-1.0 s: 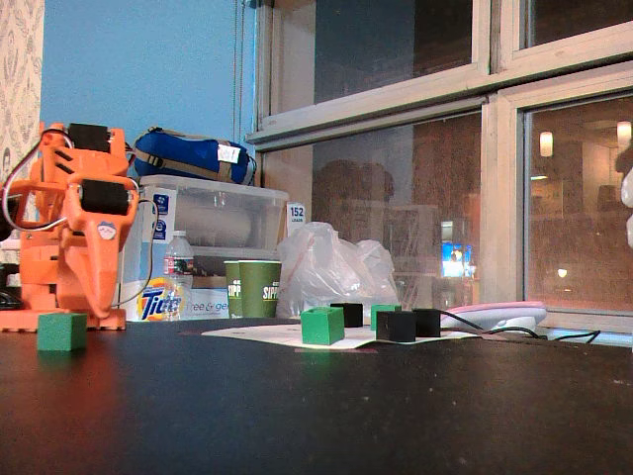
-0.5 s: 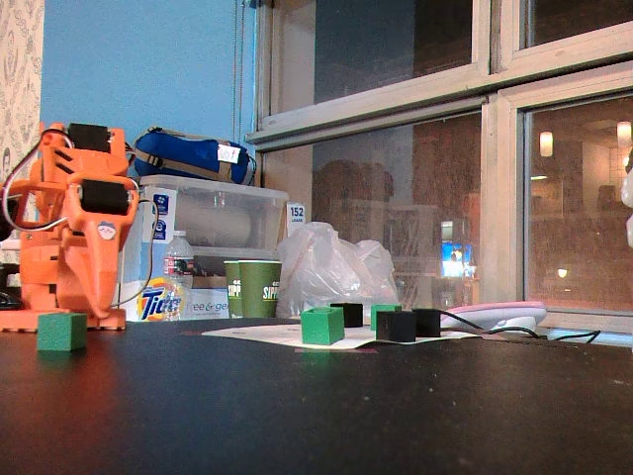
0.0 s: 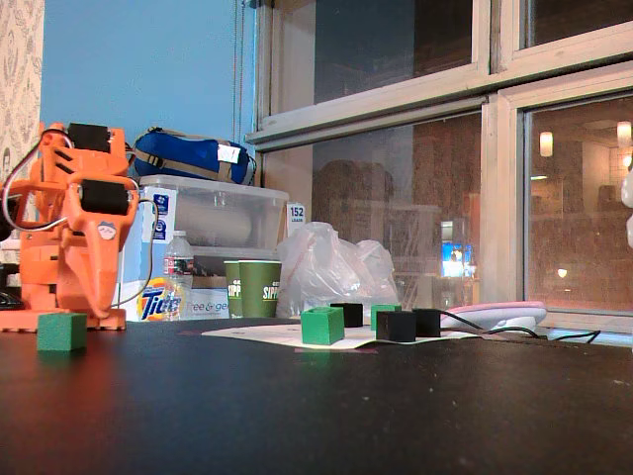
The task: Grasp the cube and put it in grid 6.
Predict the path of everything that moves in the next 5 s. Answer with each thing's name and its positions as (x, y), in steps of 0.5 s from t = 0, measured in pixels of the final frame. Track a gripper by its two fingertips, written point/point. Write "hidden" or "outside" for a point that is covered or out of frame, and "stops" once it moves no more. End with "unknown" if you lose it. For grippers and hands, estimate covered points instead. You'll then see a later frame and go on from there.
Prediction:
orange gripper: (100, 318)/(104, 318) (101, 318)/(105, 318) (105, 286)/(109, 285) (109, 255)/(114, 253) (84, 246)/(102, 243) (40, 250)/(87, 245) (29, 251)/(84, 249) (39, 250)/(90, 254) (29, 255)/(82, 261) (18, 285)/(79, 289) (11, 308)/(76, 313)

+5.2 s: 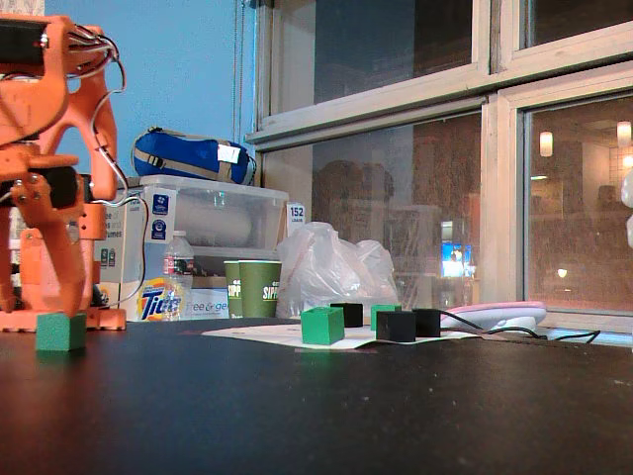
green cube: (60, 332) (60, 332) (64, 332) (80, 324) (167, 288) (242, 281) (269, 300) (266, 319) stops
orange gripper: (8, 313)/(72, 318) (9, 341)/(76, 347) (36, 332)/(119, 349) (61, 327)/(119, 340) (148, 297)/(189, 306) (222, 294)/(258, 299) (249, 315)/(286, 317) (247, 316)/(293, 318) (206, 321)/(242, 322) (157, 326)/(176, 328) (117, 330)/(124, 332)

